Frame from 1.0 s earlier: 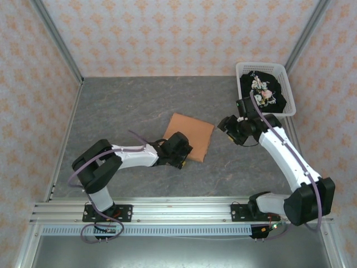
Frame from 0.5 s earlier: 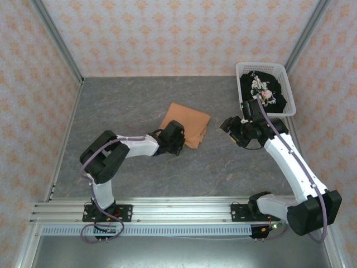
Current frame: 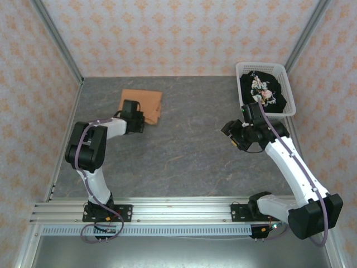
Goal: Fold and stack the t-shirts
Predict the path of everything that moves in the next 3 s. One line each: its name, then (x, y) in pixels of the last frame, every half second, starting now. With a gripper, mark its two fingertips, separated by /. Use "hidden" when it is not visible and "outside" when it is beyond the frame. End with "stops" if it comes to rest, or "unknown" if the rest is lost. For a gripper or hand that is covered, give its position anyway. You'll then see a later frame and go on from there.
folded orange t-shirt: (141, 106) (117, 96) (112, 92) stops
robot's left gripper: (144, 120)/(144, 120) (119, 105)/(119, 105) (115, 107)/(117, 99) (95, 111)/(103, 92) (95, 133)/(115, 121) (94, 138)/(114, 133) (101, 132)/(121, 128)
robot's right gripper: (222, 133)/(231, 140) (218, 134)/(227, 140) (214, 127)/(223, 134) (226, 110)/(243, 119) (244, 115)/(264, 124) (245, 128)/(266, 131) (246, 128)/(266, 132)

